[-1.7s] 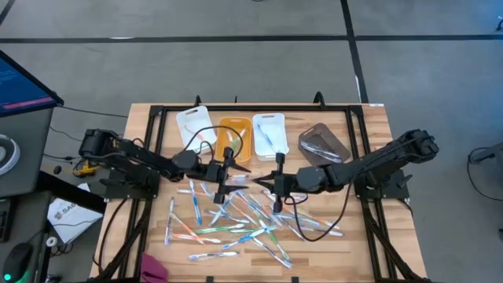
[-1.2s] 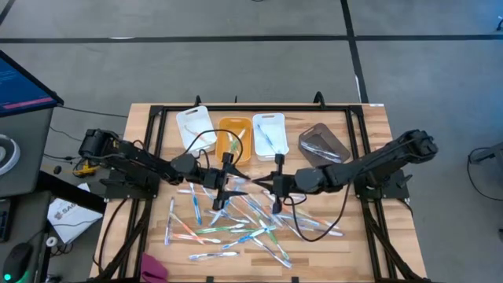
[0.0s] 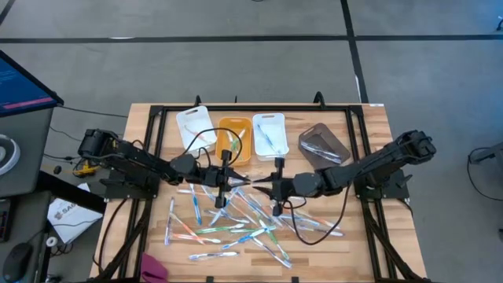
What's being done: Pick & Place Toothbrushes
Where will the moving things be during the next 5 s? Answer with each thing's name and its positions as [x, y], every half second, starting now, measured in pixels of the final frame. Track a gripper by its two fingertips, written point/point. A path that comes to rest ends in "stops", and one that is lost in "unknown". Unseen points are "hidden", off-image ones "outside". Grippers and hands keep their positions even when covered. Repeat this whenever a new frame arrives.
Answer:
orange toothbrush: [253, 183] [242, 171] [230, 160] [219, 149] [210, 139] [205, 136] [200, 136] stops
robot's left gripper: [251, 181]/[251, 182] [247, 177]/[247, 178] [223, 159]/[223, 160] [222, 142]/[223, 143] [215, 126]/[216, 127] [206, 124]/[206, 125] [203, 123]/[203, 124] [200, 123]/[199, 124] [202, 127]/[202, 128] [202, 128]/[201, 129] [202, 132]/[202, 133]
robot's right gripper: [253, 186]/[254, 182] [262, 186]/[265, 173] [274, 177]/[280, 166] [275, 175]/[281, 165] [275, 175]/[281, 165] [273, 175]/[279, 165] [271, 176]/[276, 165] [271, 178]/[276, 166] [269, 178]/[274, 166] stops

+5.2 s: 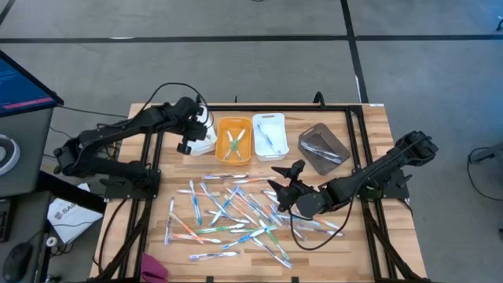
robot's left gripper: [203, 134]/[203, 135] [202, 134]/[202, 135] [200, 132]/[200, 134] [197, 130]/[196, 133] [199, 129]/[198, 133] [215, 130]/[214, 135] [221, 144]/[220, 148] [223, 154]/[222, 159] [223, 154]/[222, 159] [223, 156]/[222, 161] [223, 166]/[222, 170]
robot's right gripper: [268, 179]/[272, 167] [269, 179]/[272, 167] [268, 179]/[273, 167] [269, 179]/[273, 167] [269, 180]/[273, 168] [271, 193]/[274, 179] [280, 205]/[280, 192] [288, 199]/[291, 187] [292, 203]/[295, 191] [293, 200]/[295, 193] [294, 197]/[294, 197]

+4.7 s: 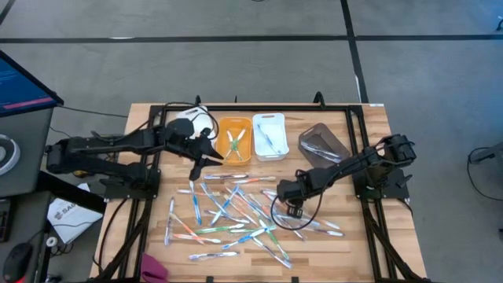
dark gray toothbrush: [286, 195] [290, 195] [293, 192] [298, 183] [305, 171] [318, 148] [324, 139] [324, 142] [324, 147] stops
robot's right gripper: [294, 198]/[294, 196] [295, 198]/[295, 198] [301, 195]/[301, 195] [305, 185]/[305, 185] [318, 165]/[318, 165] [327, 147]/[327, 147] [330, 146]/[330, 146] [330, 153]/[330, 153] [331, 157]/[331, 157] [327, 156]/[329, 154] [333, 154]/[338, 150]

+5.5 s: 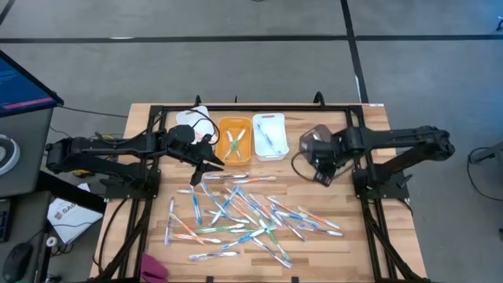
robot's left gripper: [224, 165]/[223, 170] [221, 170]/[220, 174] [223, 169]/[222, 173] [230, 161]/[229, 166] [232, 155]/[231, 160] stops
robot's right gripper: [323, 169]/[326, 163] [328, 194]/[331, 188] [341, 212]/[345, 206] [333, 225]/[337, 219] [321, 226]/[324, 220] [325, 215]/[328, 209] [322, 218]/[324, 213] [321, 219]/[324, 213] [322, 226]/[324, 220] [320, 224]/[321, 222] [321, 214]/[322, 213]

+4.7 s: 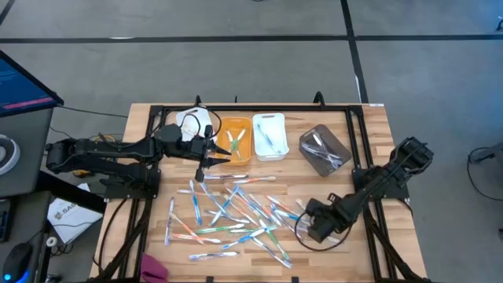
orange toothbrush: [313, 215] [314, 208] [292, 200] [278, 205] [267, 201] [260, 198] [253, 195] [248, 190] [247, 187] [246, 186] [227, 173]
robot's left gripper: [232, 155]/[231, 160] [232, 155]/[231, 160] [239, 171]/[237, 176] [248, 176]/[245, 182] [248, 179]/[242, 193] [248, 182]/[242, 196] [249, 182]/[243, 196] [249, 182]/[243, 195] [247, 188]/[246, 189] [248, 186]/[247, 187] [232, 174]/[232, 175]
robot's right gripper: [319, 220]/[319, 219] [319, 210]/[319, 210] [290, 198]/[290, 198] [275, 204]/[276, 204] [265, 196]/[265, 196] [259, 197]/[259, 196] [253, 192]/[254, 192] [247, 186]/[247, 185] [246, 187]/[246, 186] [249, 188]/[252, 177] [281, 182]/[289, 170]

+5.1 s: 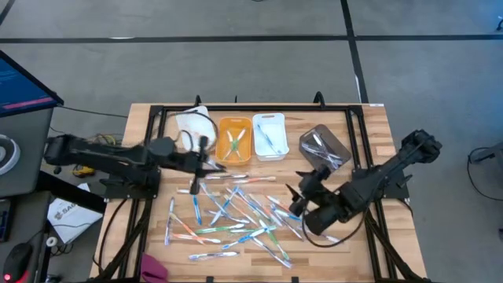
orange toothbrush: [222, 170] [209, 150] [202, 139] [199, 136] stops
robot's left gripper: [226, 167]/[226, 167] [206, 139]/[206, 140] [203, 124]/[203, 125] [200, 127]/[200, 128] [202, 129]/[201, 130] [200, 130]/[200, 131] [201, 135]/[200, 137] [200, 132]/[199, 137] [196, 125]/[194, 131] [202, 141]/[201, 147] [198, 181]/[194, 187]

